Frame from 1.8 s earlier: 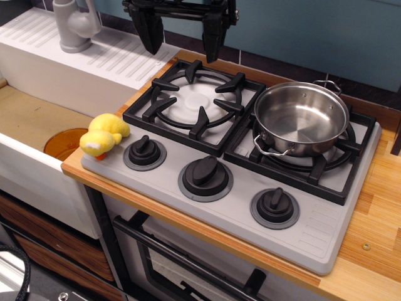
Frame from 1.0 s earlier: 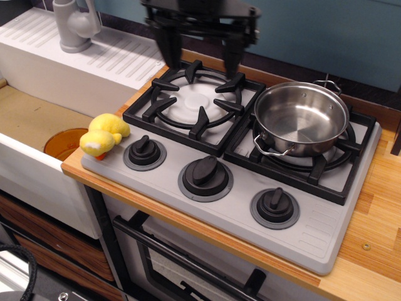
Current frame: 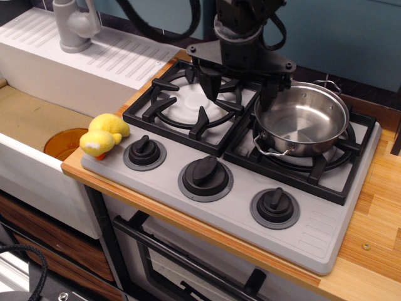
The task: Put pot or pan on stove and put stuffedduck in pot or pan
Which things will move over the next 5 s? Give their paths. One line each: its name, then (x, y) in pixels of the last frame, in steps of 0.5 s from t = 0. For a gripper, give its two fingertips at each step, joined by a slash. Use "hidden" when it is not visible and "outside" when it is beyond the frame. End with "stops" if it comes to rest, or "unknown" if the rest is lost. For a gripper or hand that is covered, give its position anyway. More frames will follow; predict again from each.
steel pot with two handles: (301, 119) (301, 119) (301, 119) (295, 127) (284, 134) (250, 92) (217, 76) (193, 74) (180, 82) (179, 90) (179, 90)
black two-finger gripper: (212, 102)/(264, 111) (222, 111)/(270, 120) (231, 120)/(276, 128) (236, 131)/(265, 136) (234, 134)/(246, 138) (202, 87)/(214, 90) (174, 73)/(185, 77) (154, 73)/(164, 77) (143, 74)/(155, 78) (135, 67)/(162, 73) (125, 55)/(162, 64)

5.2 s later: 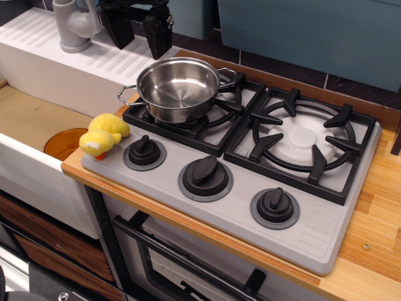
yellow stuffed duck: (104, 135) (104, 135) (104, 135) (104, 135) (108, 132) (105, 133) (104, 134) (90, 98) (100, 73) (144, 76) (179, 81)
black two-finger gripper: (121, 50)/(157, 60) (109, 51)/(144, 66) (71, 72)/(110, 94) (51, 107)/(93, 129) (75, 129)/(113, 149) (87, 130)/(124, 147) (94, 130)/(122, 144) (81, 96)/(109, 111) (91, 71)/(121, 87) (131, 75)/(164, 88) (162, 80)/(201, 93)

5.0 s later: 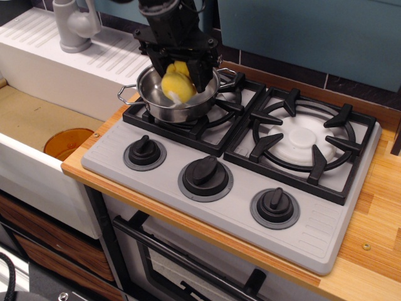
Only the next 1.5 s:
yellow stuffed duck: (179, 81) (183, 90) stops
black two-finger gripper: (162, 80)/(201, 93) (148, 79)/(192, 88) (131, 57)/(177, 68) (127, 45)/(176, 55)

